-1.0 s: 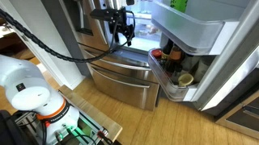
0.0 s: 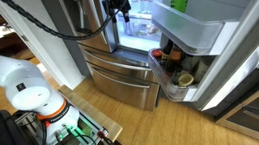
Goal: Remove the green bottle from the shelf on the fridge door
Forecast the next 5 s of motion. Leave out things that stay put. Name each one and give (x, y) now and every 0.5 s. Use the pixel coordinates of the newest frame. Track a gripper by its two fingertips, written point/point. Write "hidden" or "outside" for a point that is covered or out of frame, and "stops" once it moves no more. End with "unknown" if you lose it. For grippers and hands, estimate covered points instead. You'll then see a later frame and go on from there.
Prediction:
green bottle: (178, 6) (178, 6) (178, 6) (178, 6) (178, 6) (178, 6) (178, 6) (178, 6) (180, 6) (182, 5) (185, 3)
black robot gripper: (115, 23)/(127, 22) (105, 2)/(117, 4) outside outside outside outside outside outside outside outside outside

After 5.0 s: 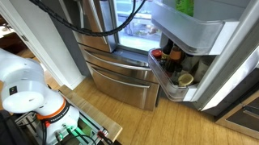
green bottle: (185, 3) (186, 1) (187, 0) (176, 0) (152, 1) (133, 0) hidden hidden hidden hidden hidden

